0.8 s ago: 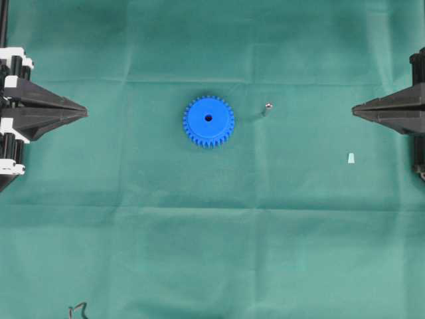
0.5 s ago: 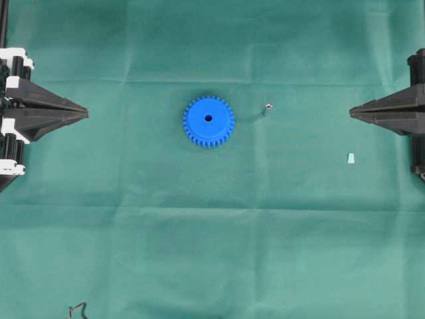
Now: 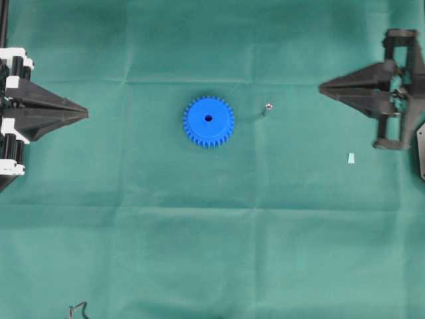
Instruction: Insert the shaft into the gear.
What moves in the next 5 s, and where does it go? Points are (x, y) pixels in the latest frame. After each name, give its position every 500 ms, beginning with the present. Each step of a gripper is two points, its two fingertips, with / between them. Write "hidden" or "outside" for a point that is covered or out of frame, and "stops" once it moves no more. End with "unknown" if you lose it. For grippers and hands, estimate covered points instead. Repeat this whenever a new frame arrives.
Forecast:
small metal shaft: (267, 110) (267, 110) (267, 110) (267, 109) (267, 107) (268, 101) (250, 99) (211, 106) (207, 111) (208, 115) (209, 117)
robot's right gripper: (319, 96)/(320, 82) (266, 115)/(273, 79) (258, 118)/(267, 85) (256, 111)/(260, 94) (258, 107)/(259, 101) (261, 95)/(263, 88) (251, 94)/(253, 87) (200, 104)/(202, 97) (196, 107)/(197, 101) (196, 116)/(197, 110) (195, 119)/(196, 113)

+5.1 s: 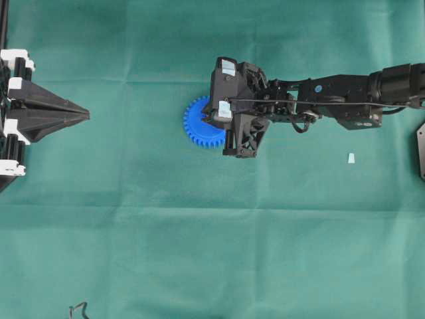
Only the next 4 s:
robot's right gripper: (195, 119)/(196, 113) (194, 119)/(195, 113) (189, 136)/(196, 96) (192, 132)/(199, 91) (198, 123)/(205, 79) (256, 122)/(261, 74) (338, 122)/(341, 71) (347, 124)/(349, 73) (347, 124)/(349, 73)

